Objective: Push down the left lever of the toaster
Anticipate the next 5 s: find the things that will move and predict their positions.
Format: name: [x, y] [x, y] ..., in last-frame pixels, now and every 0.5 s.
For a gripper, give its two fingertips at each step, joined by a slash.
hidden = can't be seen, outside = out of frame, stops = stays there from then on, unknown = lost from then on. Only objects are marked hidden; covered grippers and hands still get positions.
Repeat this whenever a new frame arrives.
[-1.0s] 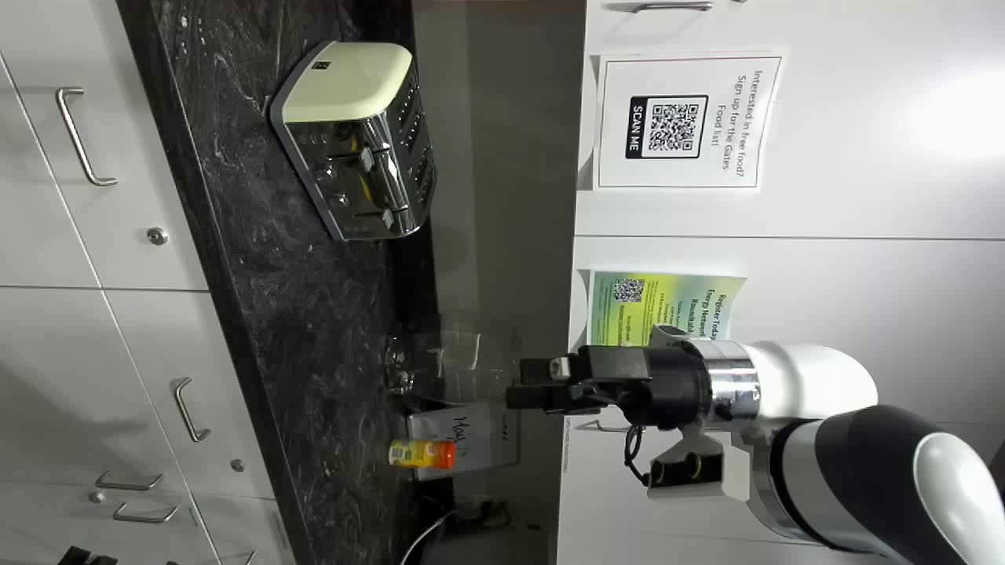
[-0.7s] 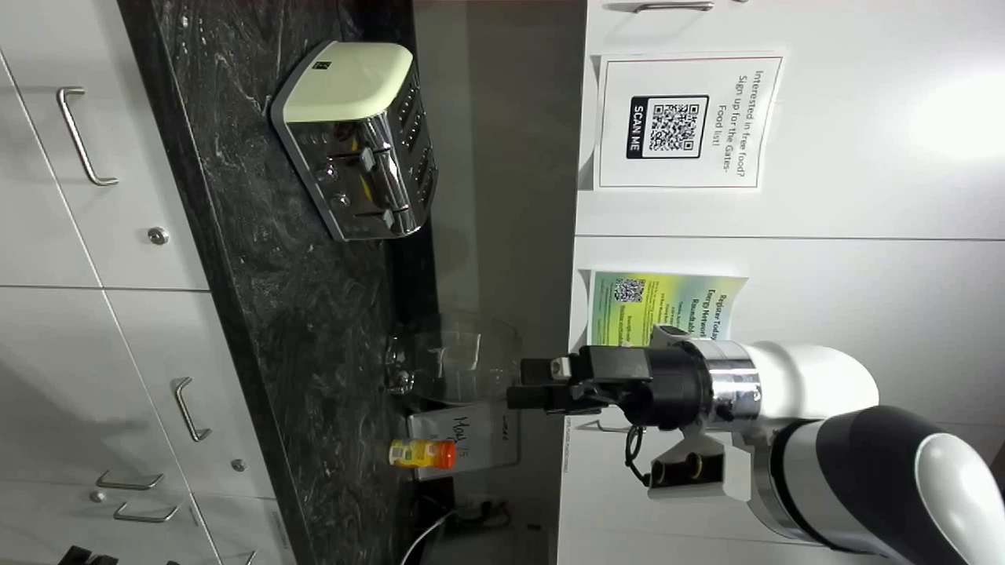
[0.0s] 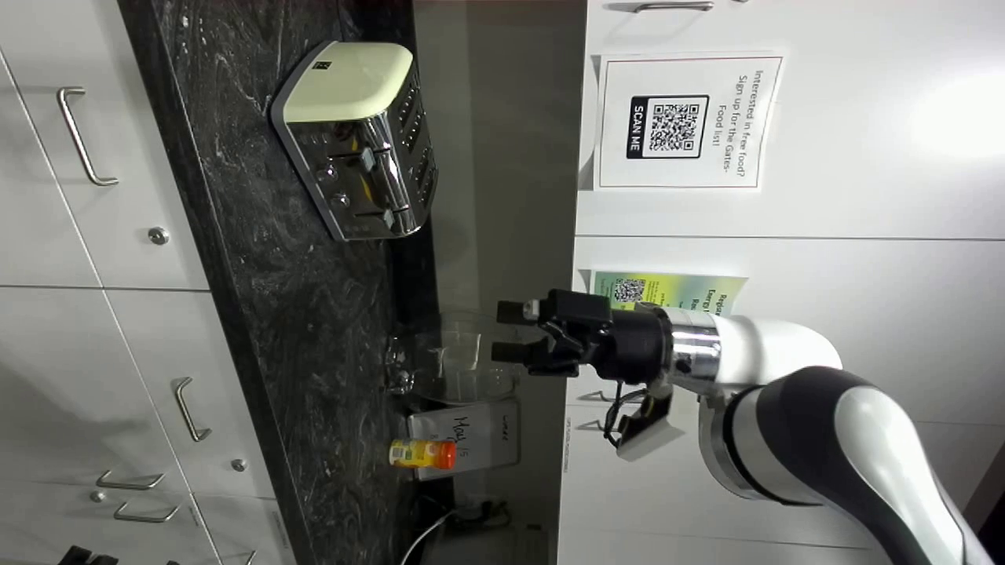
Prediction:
chrome toaster lever: [367, 159] [367, 159] [367, 159] [367, 159] [367, 159] [367, 159] [367, 159] [367, 159] [356, 159] [336, 159] [331, 159]
gripper: [493, 348]/[498, 312] [468, 282]/[459, 240] [464, 237]/[455, 192] [461, 233]/[452, 189] [446, 205]/[441, 186] [425, 179]/[425, 179] [395, 170]/[394, 169] [378, 166]/[378, 166] [366, 160]/[366, 160] [344, 160]/[344, 160] [341, 160]/[341, 160]

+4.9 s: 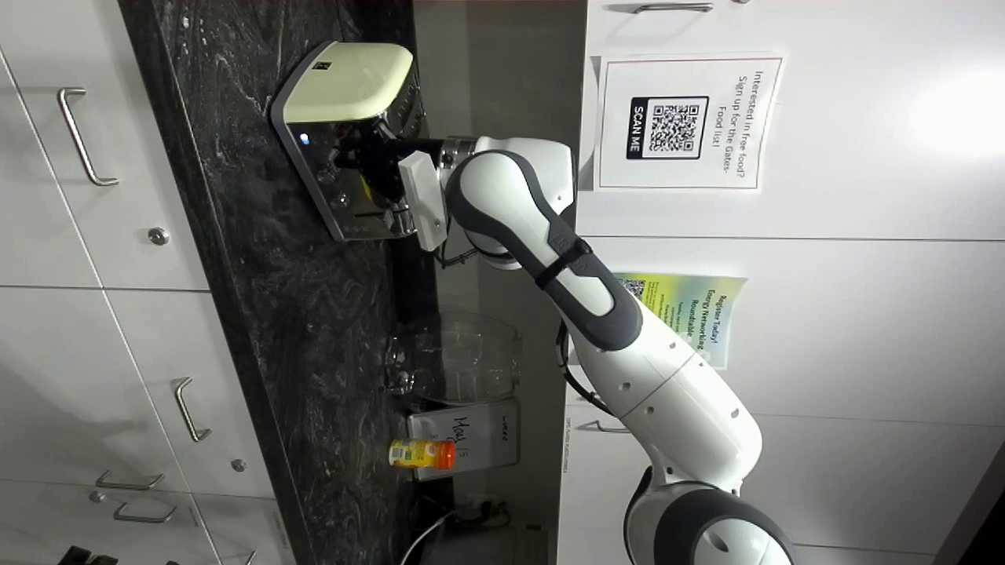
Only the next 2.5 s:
gripper: [341, 160]/[341, 160] [337, 160]/[337, 159] [359, 157]/[359, 156] [423, 164]/[423, 164] [442, 175]/[441, 171] [448, 195]/[445, 156]

